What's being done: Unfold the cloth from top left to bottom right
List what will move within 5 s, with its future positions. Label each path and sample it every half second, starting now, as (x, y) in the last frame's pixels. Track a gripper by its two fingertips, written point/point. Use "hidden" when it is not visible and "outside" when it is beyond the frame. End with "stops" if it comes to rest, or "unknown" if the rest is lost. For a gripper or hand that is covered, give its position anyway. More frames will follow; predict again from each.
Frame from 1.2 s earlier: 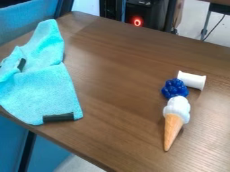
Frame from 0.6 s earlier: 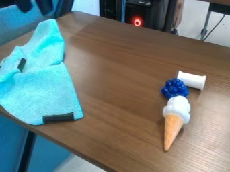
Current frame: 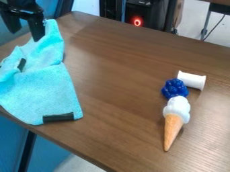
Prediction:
turquoise cloth with black tape: (38, 76) (38, 76) (38, 76) (38, 76) (38, 76) (41, 76) (44, 75) (50, 71) (58, 69) (65, 70) (76, 73)
black robot gripper: (15, 32)/(38, 40) (9, 44)/(32, 53) (6, 56)/(29, 65) (6, 60)/(28, 70) (10, 65)/(21, 71) (28, 50)/(36, 54) (52, 37)/(58, 39) (83, 35)/(89, 36) (110, 36)/(116, 36) (123, 37)/(128, 37) (131, 38)/(137, 37)

